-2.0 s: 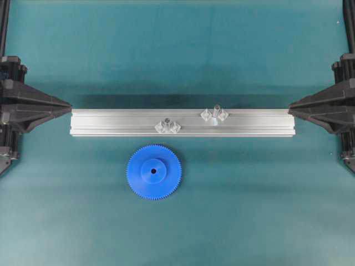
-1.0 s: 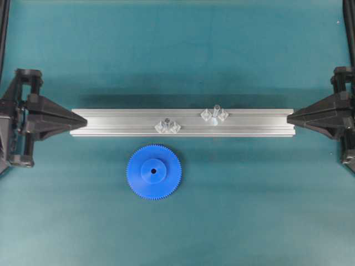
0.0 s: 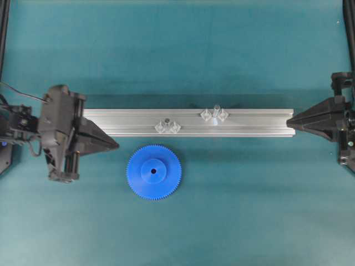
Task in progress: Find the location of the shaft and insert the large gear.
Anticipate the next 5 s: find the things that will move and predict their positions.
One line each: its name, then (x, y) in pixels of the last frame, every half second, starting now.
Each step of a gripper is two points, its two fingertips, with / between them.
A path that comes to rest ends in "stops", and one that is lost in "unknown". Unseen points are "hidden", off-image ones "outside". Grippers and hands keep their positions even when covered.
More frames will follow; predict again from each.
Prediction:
left gripper: (119, 145)/(119, 147) (138, 158)/(138, 161) (148, 162)/(148, 165) (154, 164)/(153, 167) (155, 163)/(154, 168) (156, 163)/(155, 170) (156, 160)/(154, 174) (156, 155)/(154, 181) (156, 154)/(153, 186) stops

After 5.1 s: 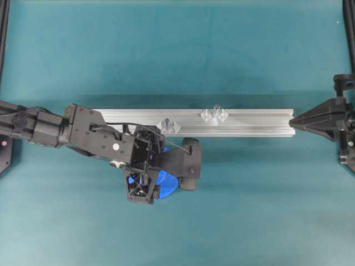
large blue gear: (154, 172) (154, 172) (154, 172) (154, 172) (157, 172) (162, 171) (170, 169) (178, 162) (182, 151) (191, 136) (203, 124)
left gripper: (156, 156)/(152, 188) (156, 155)/(152, 187) (156, 156)/(152, 186) (155, 159)/(152, 184) (158, 159)/(155, 184) (163, 158)/(160, 183) (171, 157)/(168, 182) (179, 149)/(176, 176) (183, 137)/(181, 165) (192, 122)/(190, 150) (204, 110)/(203, 138)

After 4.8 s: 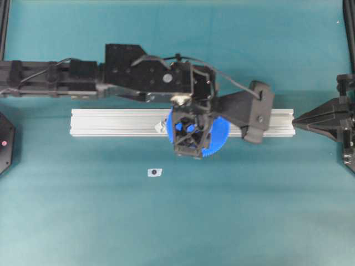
large blue gear: (198, 126) (210, 121) (220, 116) (220, 112) (219, 111) (218, 107) (217, 106) (217, 106) (217, 105) (217, 106) (216, 109)
left gripper: (199, 112)/(198, 140) (211, 107)/(211, 134) (221, 102)/(221, 129) (220, 98)/(221, 124) (219, 97)/(220, 124) (218, 93)/(219, 120) (217, 92)/(218, 119) stops

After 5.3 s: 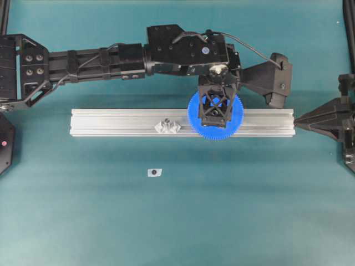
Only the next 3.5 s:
left gripper: (216, 89)/(218, 121) (216, 87)/(218, 121) (216, 86)/(219, 121) (213, 85)/(215, 122) (210, 87)/(211, 124) (209, 89)/(210, 127) stops

